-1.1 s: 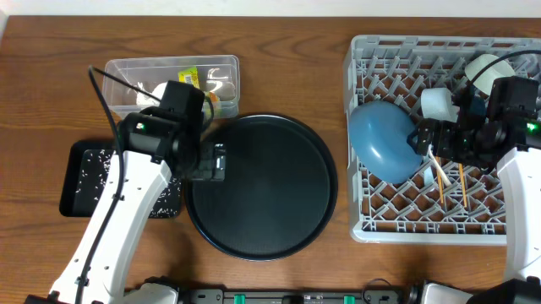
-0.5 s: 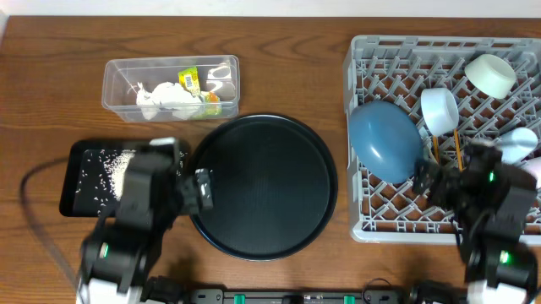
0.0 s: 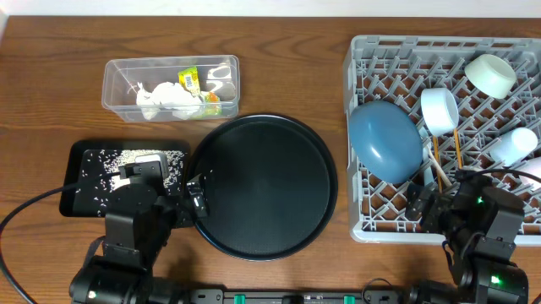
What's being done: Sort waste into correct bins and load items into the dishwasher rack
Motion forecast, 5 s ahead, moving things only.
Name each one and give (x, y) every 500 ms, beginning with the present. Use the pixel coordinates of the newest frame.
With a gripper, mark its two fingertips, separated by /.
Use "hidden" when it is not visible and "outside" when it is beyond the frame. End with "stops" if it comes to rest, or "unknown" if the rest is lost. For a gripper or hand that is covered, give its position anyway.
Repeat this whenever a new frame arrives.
robot's left gripper: (156, 183)/(201, 177) (156, 183)/(201, 177) (156, 183)/(201, 177) (156, 183)/(201, 177) (156, 183)/(201, 177) (156, 183)/(201, 177) (155, 186)/(200, 180) (149, 196)/(189, 185) (146, 176)/(188, 171) stops
robot's right gripper: (412, 187)/(455, 199) (410, 191)/(453, 204) (405, 187)/(451, 192) (405, 167)/(457, 164) (398, 174)/(446, 170) stops

